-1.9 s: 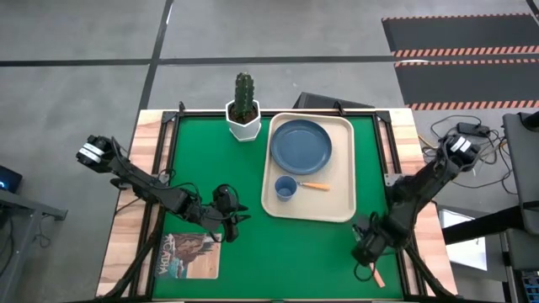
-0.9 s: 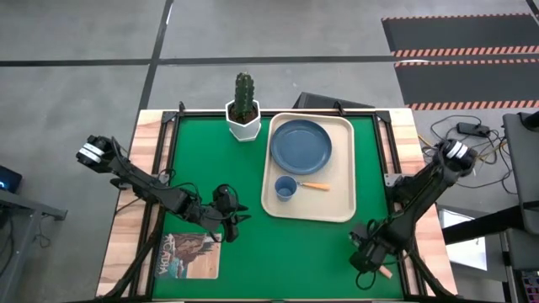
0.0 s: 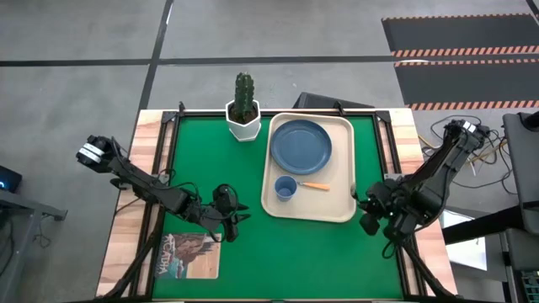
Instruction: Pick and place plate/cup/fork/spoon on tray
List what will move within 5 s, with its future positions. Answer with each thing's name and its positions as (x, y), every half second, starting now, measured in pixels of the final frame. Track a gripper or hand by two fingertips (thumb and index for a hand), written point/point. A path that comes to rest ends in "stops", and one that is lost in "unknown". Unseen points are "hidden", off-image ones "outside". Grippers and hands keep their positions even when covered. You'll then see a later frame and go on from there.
fork with pale pink handle: (364, 205) (363, 196) (360, 166) hidden (317, 107) (315, 109) (313, 111) (308, 116) (306, 123) stops
human hand: outside outside outside outside outside outside (345, 287)/(355, 268) (340, 290)/(346, 271) (336, 294)/(342, 278) (334, 295)/(339, 275) (327, 297)/(332, 282)
robot's left gripper: (247, 208)/(249, 214) (247, 207)/(249, 213) (250, 198)/(251, 205) (237, 158)/(240, 165) (234, 154)/(237, 161) stops
robot's right gripper: (359, 210)/(359, 210) (357, 200)/(357, 199) (349, 168)/(350, 167) (327, 120)/(328, 120) (316, 95)/(316, 94) (310, 99)/(310, 98) (304, 105)/(304, 104) (299, 114)/(299, 113) (298, 121)/(298, 121) (300, 125)/(300, 124) (299, 121)/(299, 116)

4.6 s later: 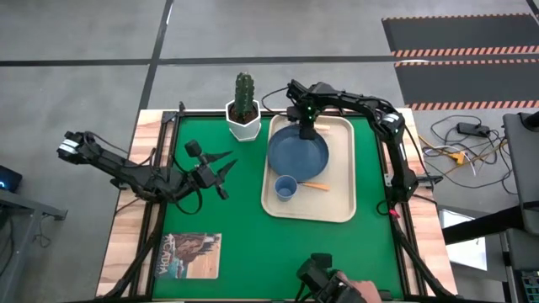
blue plate: (298, 152) (299, 152) (300, 152) (300, 152) (302, 152) (306, 155) stops
human hand: (334, 295)/(338, 274) (326, 298)/(331, 284) (318, 301)/(324, 295) outside outside outside outside outside outside outside outside
robot's right gripper: (299, 124)/(299, 123) (295, 119)/(296, 115) (266, 123)/(266, 122) (266, 133)/(266, 133) (269, 136)/(269, 136) (274, 139)/(274, 139) (276, 139)/(276, 139) (288, 135)/(288, 135) (298, 154)/(298, 154) (305, 160)/(305, 160) (302, 154)/(302, 154)

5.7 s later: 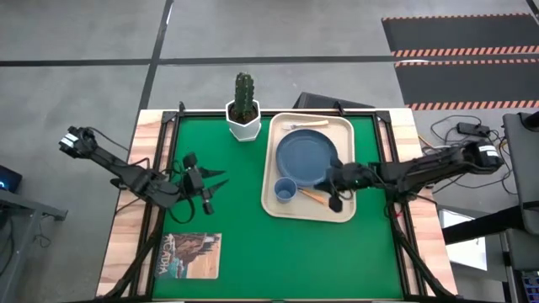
spoon with orange handle: (305, 192) (305, 192) (305, 192) (305, 192) (306, 192) (303, 195) (315, 195) (317, 196) stops
robot's left gripper: (225, 172)/(228, 179) (229, 175)/(231, 182) (226, 169)/(229, 175) (226, 169)/(229, 175) (226, 169)/(229, 175) (226, 169)/(229, 175) (226, 169)/(229, 175) (226, 169)/(229, 175) (228, 172)/(231, 178) (232, 204)/(232, 211) (220, 208)/(220, 208)
robot's right gripper: (311, 186)/(311, 186) (317, 197)/(317, 197) (313, 203)/(313, 198) (321, 206)/(321, 200) (315, 207)/(317, 200) (317, 204)/(318, 202) (330, 204)/(330, 203) (335, 206)/(335, 201) (328, 207)/(328, 200) (315, 205)/(314, 198) (319, 195)/(319, 192)

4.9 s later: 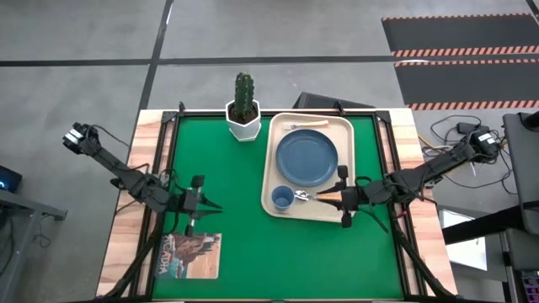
robot's left gripper: (223, 209)/(223, 212) (210, 200)/(210, 200) (208, 198)/(208, 198) (208, 197)/(208, 197) (208, 192)/(208, 193) (209, 194)/(209, 194) (211, 196)/(211, 196) (213, 198)/(213, 198) (215, 200)/(215, 200) stops
robot's right gripper: (318, 199)/(318, 195) (329, 185)/(329, 184) (342, 178)/(342, 176) (347, 177)/(348, 175) (344, 176)/(344, 175) stops

